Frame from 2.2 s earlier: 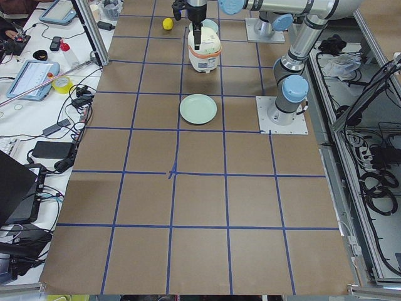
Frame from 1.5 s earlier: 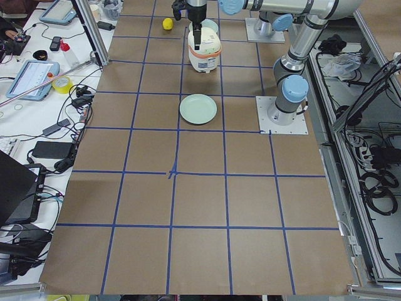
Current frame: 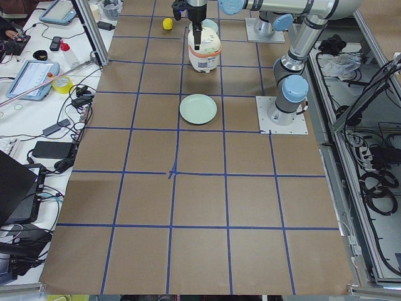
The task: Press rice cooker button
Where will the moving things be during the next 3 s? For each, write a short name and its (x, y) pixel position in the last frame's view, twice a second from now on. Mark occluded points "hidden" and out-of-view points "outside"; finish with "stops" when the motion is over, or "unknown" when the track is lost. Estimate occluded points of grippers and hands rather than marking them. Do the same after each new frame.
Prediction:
white rice cooker lid: (206, 38) (208, 35) (211, 33) stops

